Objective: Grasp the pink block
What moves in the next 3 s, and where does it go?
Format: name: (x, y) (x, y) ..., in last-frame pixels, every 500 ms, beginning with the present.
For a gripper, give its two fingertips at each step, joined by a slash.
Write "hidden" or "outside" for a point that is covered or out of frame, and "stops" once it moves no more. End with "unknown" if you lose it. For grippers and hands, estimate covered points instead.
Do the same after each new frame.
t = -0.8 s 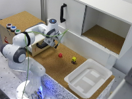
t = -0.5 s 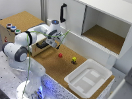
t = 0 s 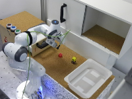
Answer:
gripper: (60, 43)/(54, 40) (61, 45)/(55, 42) (61, 49)/(55, 46) (62, 52)/(56, 49) (63, 53)/(57, 50) (63, 54)/(59, 52) (62, 54)/(60, 52)

